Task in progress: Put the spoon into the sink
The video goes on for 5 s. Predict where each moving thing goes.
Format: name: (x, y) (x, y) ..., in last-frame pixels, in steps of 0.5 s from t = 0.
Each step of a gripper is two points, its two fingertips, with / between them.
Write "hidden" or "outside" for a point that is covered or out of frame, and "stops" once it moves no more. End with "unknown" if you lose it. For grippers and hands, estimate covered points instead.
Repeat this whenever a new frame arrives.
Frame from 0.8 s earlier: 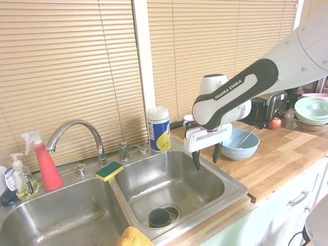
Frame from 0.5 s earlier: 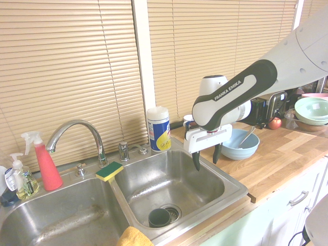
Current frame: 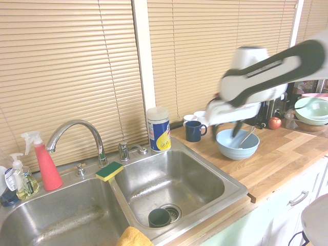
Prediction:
metal spoon: (245, 139) (245, 139) (245, 139) (245, 139) (244, 139) (244, 140) (241, 139) (222, 133) (203, 128) (193, 125) hidden
robot gripper: (215, 141)/(233, 137) (223, 144)/(242, 144) (230, 145)/(249, 148) (233, 144)/(248, 146) (237, 143)/(246, 144) (240, 142)/(245, 142) (240, 139)/(242, 139) (221, 133)/(223, 133) (201, 126)/(204, 126) (189, 136)/(192, 136) (184, 167)/(188, 168)

